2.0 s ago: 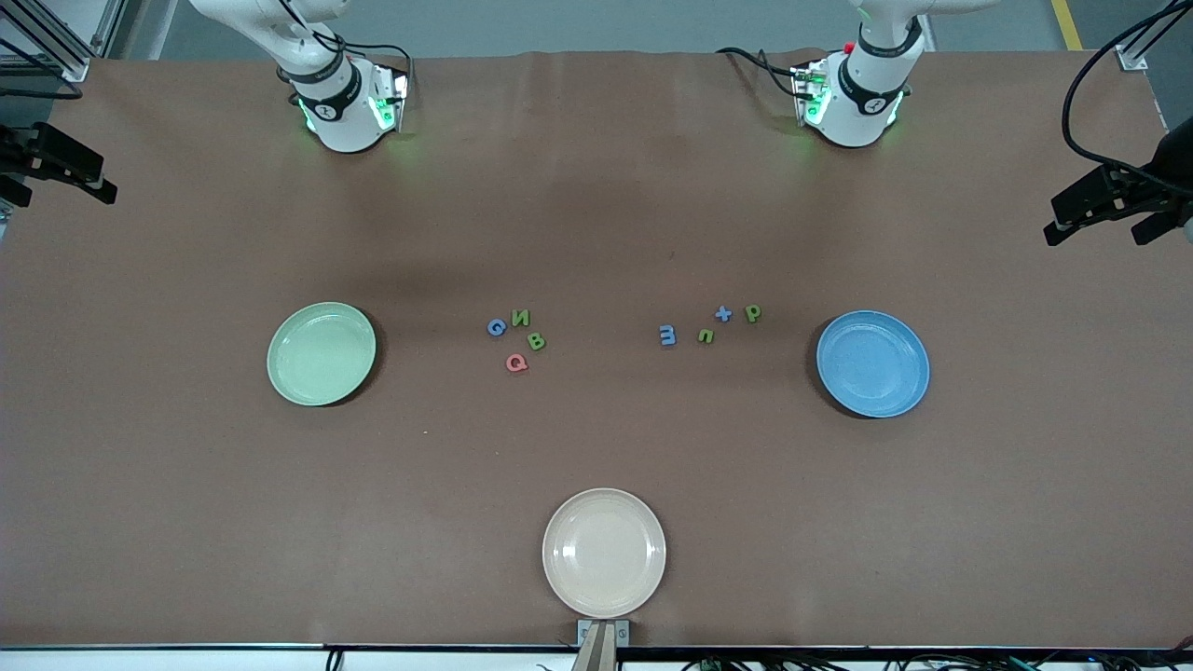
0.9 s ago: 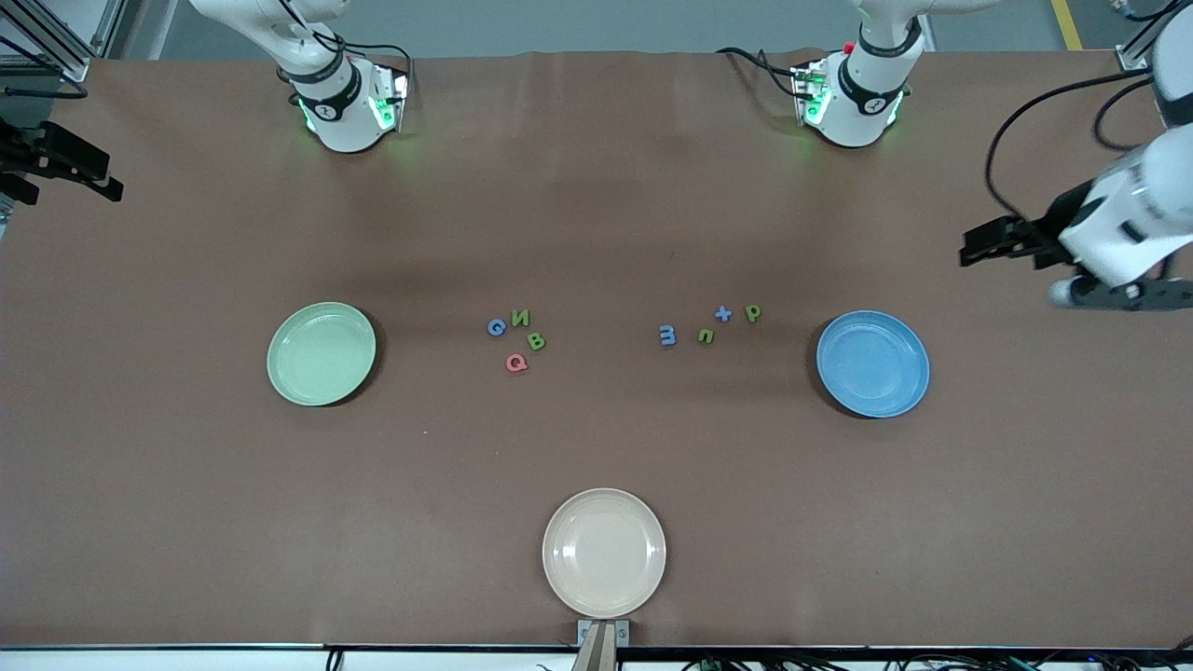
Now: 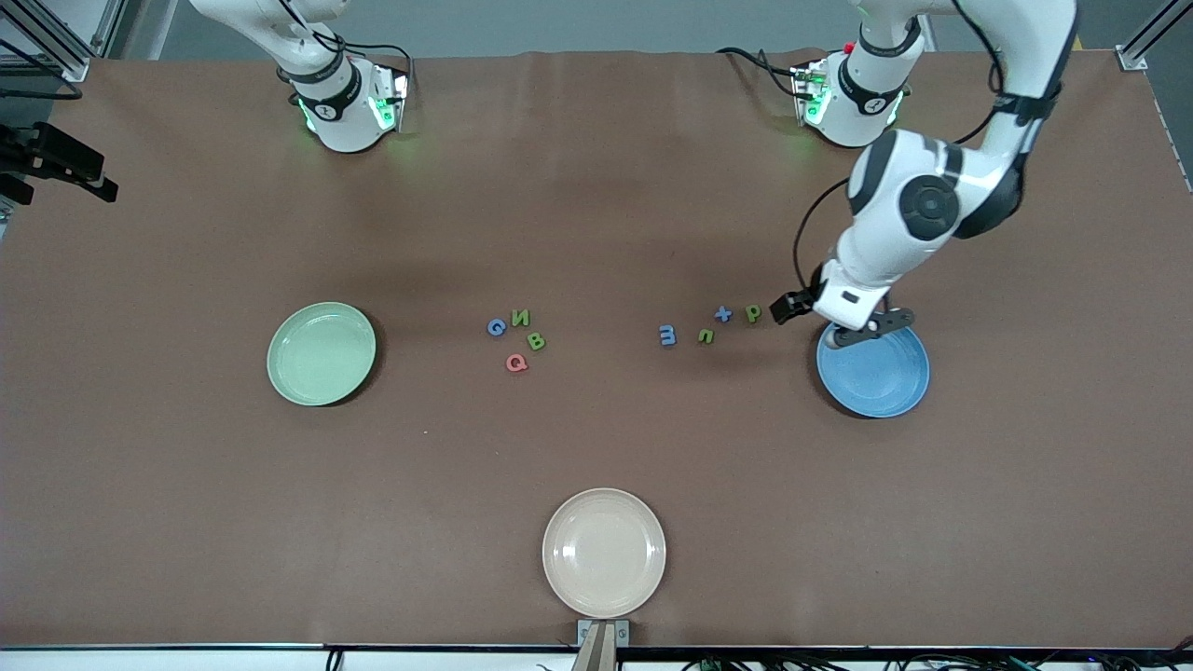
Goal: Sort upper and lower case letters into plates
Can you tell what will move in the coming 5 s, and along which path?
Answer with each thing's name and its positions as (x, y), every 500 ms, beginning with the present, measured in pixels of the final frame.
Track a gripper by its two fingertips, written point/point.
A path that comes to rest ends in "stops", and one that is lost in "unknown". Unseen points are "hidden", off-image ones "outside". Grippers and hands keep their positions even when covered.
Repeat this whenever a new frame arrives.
robot's left gripper: (780, 320)/(827, 306) (748, 322)/(793, 308) (743, 320)/(787, 307) (741, 316)/(776, 306) (743, 314)/(767, 307) (745, 312)/(758, 309) (760, 327)/(774, 324) (845, 340)/(860, 340) (855, 343)/(870, 345) (854, 346)/(880, 351) (793, 337)/(844, 339)
robot's right gripper: (36, 198)/(115, 196) (28, 197)/(108, 195) (49, 223)/(126, 221) (117, 300)/(183, 301) (275, 329)/(331, 345) (406, 345)/(455, 365) (478, 335)/(521, 354) (489, 345)/(528, 362) (499, 352)/(531, 366) (505, 353)/(533, 365) (499, 364)/(519, 372)

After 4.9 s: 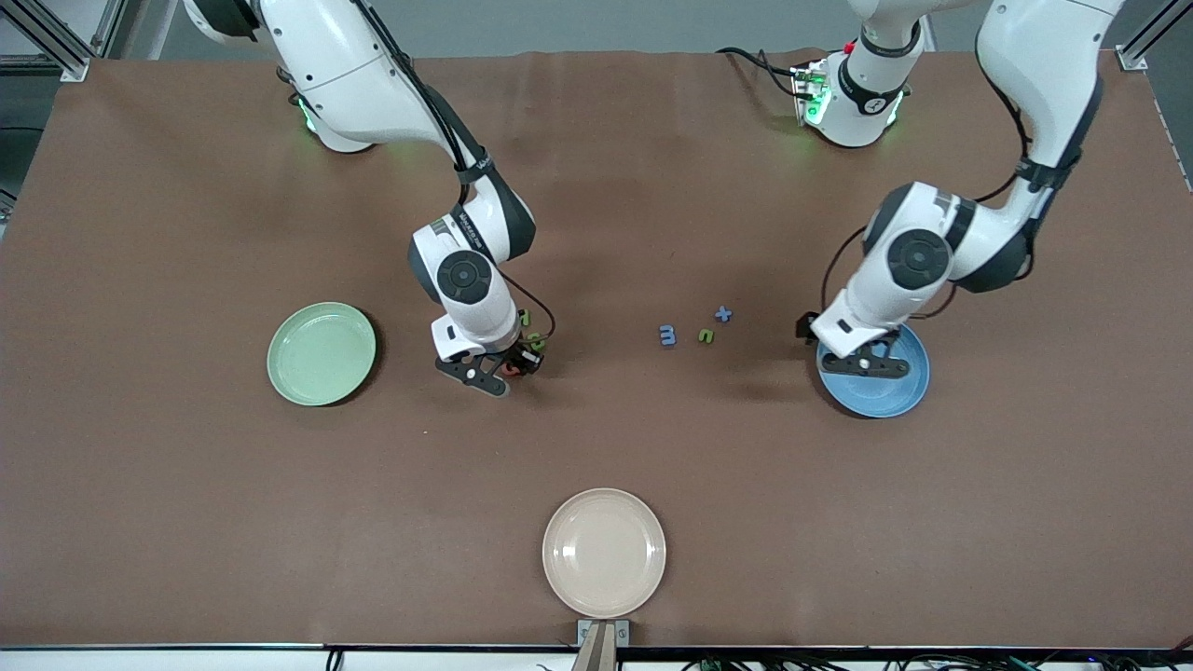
red letter Q: (513, 367) (459, 381) (389, 351) (344, 330) (343, 327) hidden hidden hidden (341, 328) stops
robot's left gripper: (812, 341)/(864, 346) (732, 315)/(782, 315) (698, 312)/(744, 307) (699, 314)/(742, 309) (705, 316)/(733, 313) (712, 317)/(729, 315) (720, 322)/(736, 320) (799, 355)/(817, 353) (876, 366)/(894, 366) (877, 361)/(895, 362) (871, 365)/(906, 369)
robot's right gripper: (506, 361)/(525, 369) (450, 376)/(471, 382) (358, 352)/(380, 355) (338, 324)/(359, 326) (332, 322)/(352, 325) (322, 323)/(350, 328) (314, 332)/(360, 342) (418, 321)/(460, 339) (466, 333)/(496, 351) (478, 327)/(507, 345) (485, 323)/(511, 339)

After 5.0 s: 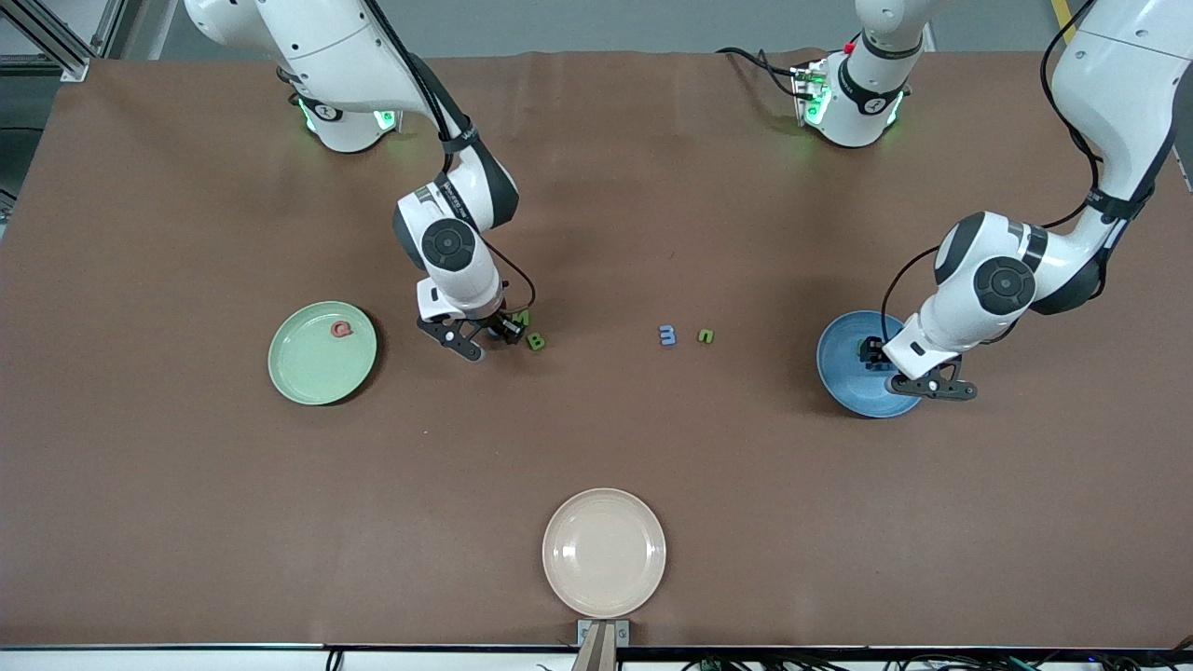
robot's left gripper: (870, 366)/(907, 370) (823, 360)/(874, 368) (749, 340)/(800, 349) (706, 330)/(755, 334) (694, 330)/(740, 337) (690, 333)/(728, 339) (696, 335)/(720, 339) (701, 336)/(715, 339) (712, 343)/(725, 345) (788, 376)/(803, 378) (861, 375)/(875, 379)
robot's right gripper: (486, 323)/(511, 338) (494, 327)/(507, 335) (448, 330)/(463, 338) (340, 339)/(357, 343) (286, 339)/(303, 341) (293, 339)/(310, 341) (291, 341)/(312, 344) (290, 338)/(335, 347) (400, 321)/(445, 332) (474, 312)/(519, 319) (491, 313)/(531, 319)

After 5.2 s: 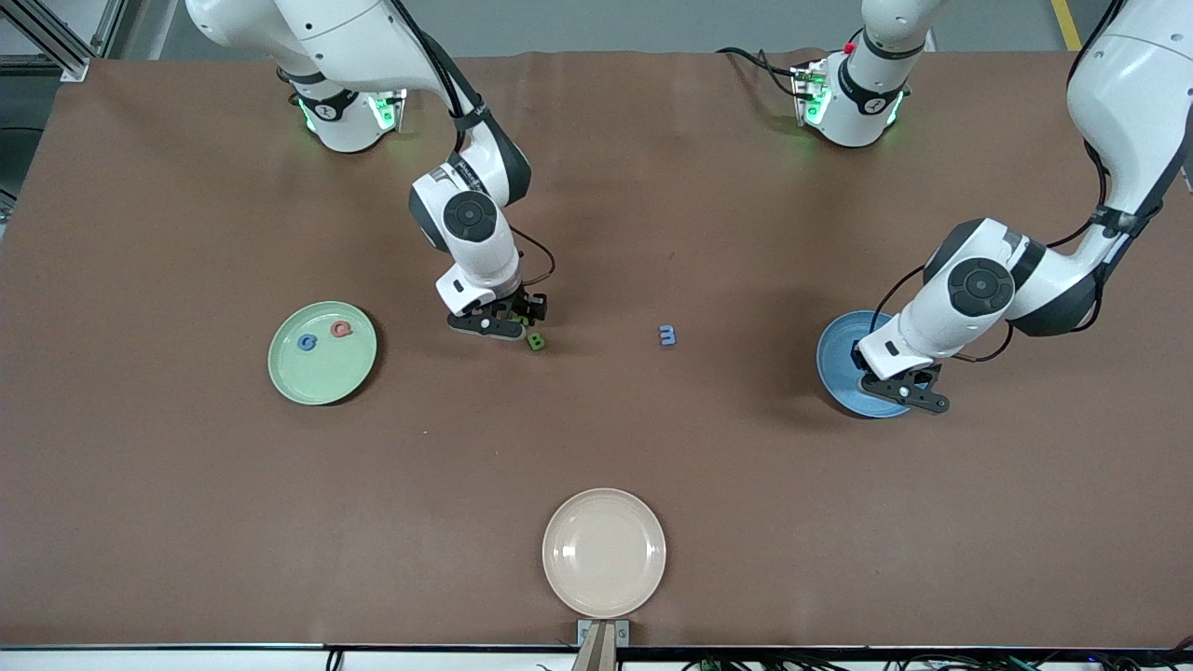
green letter N: (520, 319) (520, 319) hidden hidden hidden hidden hidden (339, 354) stops
robot's left gripper: (869, 376)/(883, 380) (871, 377)/(885, 382) (868, 377)/(889, 384) (835, 371)/(885, 385) (735, 347)/(785, 343) (668, 340)/(715, 326) (646, 341)/(691, 327) (647, 341)/(686, 329) (651, 339)/(680, 330) (654, 338)/(674, 332) (657, 337)/(670, 333)
robot's right gripper: (496, 315)/(532, 321) (506, 317)/(533, 322) (510, 322)/(525, 325) (425, 347)/(442, 349) (328, 360)/(345, 360) (327, 358)/(344, 358) (330, 355)/(347, 355) (319, 350)/(366, 351) (407, 334)/(455, 343) (480, 327)/(529, 327) (498, 347)/(545, 338)

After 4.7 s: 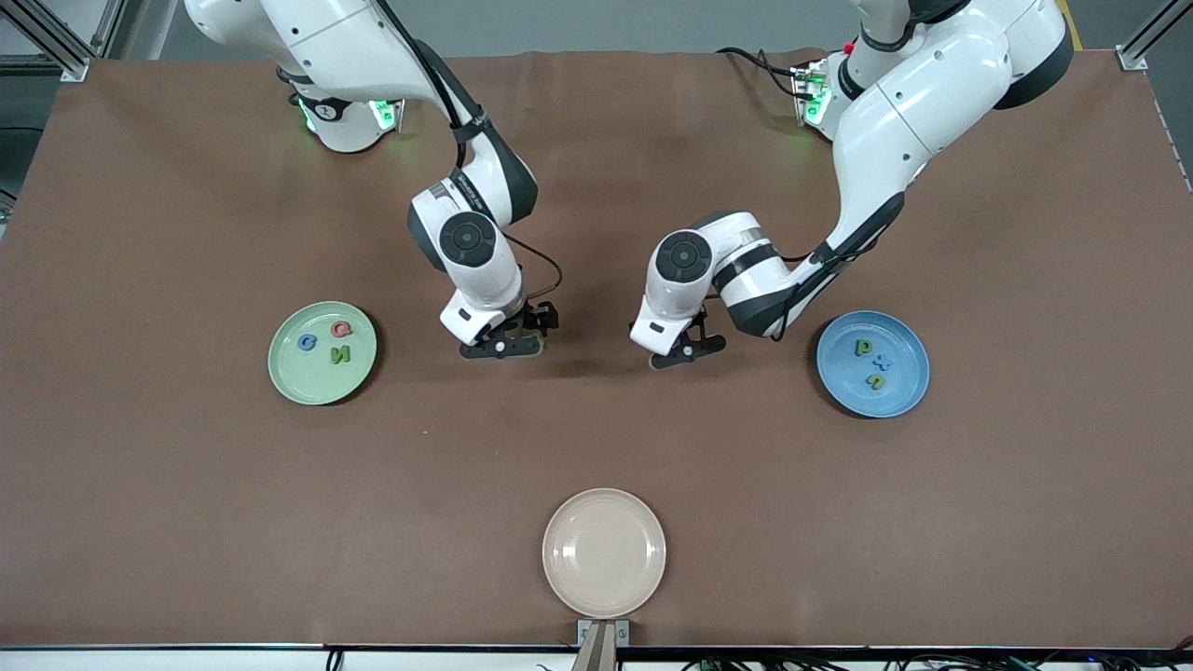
green letter B: hidden hidden hidden hidden hidden (423, 363) (353, 369) hidden (311, 367) stops
robot's left gripper: (656, 337)/(670, 333) (661, 340)/(674, 337) (709, 358)/(723, 356) (806, 351)/(821, 352) (852, 350)/(866, 353) (845, 353)/(859, 356) (841, 357)/(859, 361) (839, 367)/(890, 375) (841, 374)/(893, 382) (849, 383)/(902, 388) (834, 379)/(887, 381)
robot's right gripper: (495, 335)/(543, 331) (501, 347)/(546, 338) (512, 343)/(550, 335) (519, 341)/(548, 334) (523, 343)/(535, 340) (451, 357)/(464, 353) (351, 360)/(365, 356) (313, 365)/(326, 360) (303, 368)/(316, 364) (294, 370)/(324, 361) (272, 372)/(322, 363)

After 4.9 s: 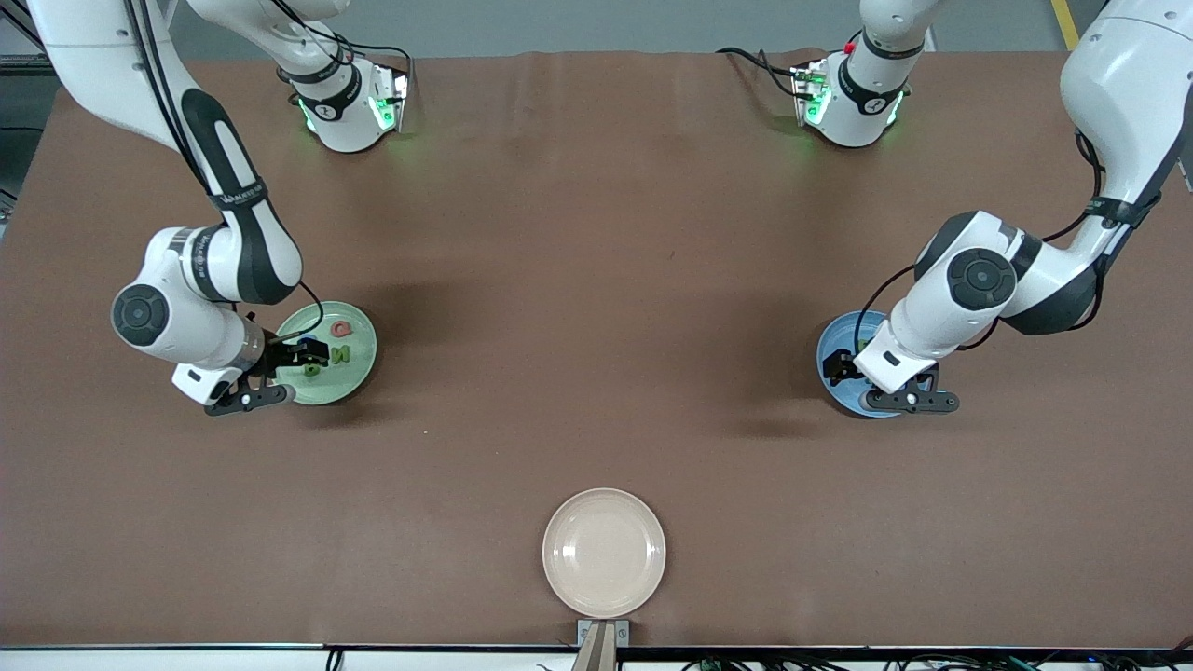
robot's left gripper: (835, 382)/(888, 384) (845, 370)/(900, 373) (863, 363)/(921, 364) (954, 356)/(1019, 350) (1034, 310)/(1108, 305) (1072, 265)/(1149, 258) (1058, 254)/(1138, 250) (1058, 253)/(1138, 250) (1059, 253)/(1139, 250) (1056, 255)/(1135, 252) (1052, 269)/(1132, 268)
robot's right gripper: (275, 373)/(323, 362) (227, 356)/(282, 352) (149, 330)/(211, 334) (110, 323)/(176, 326) (65, 312)/(133, 310) (54, 316)/(124, 312) (86, 324)/(154, 318) (73, 320)/(143, 314) (58, 294)/(131, 290) (39, 240)/(115, 236) (43, 212)/(122, 209)

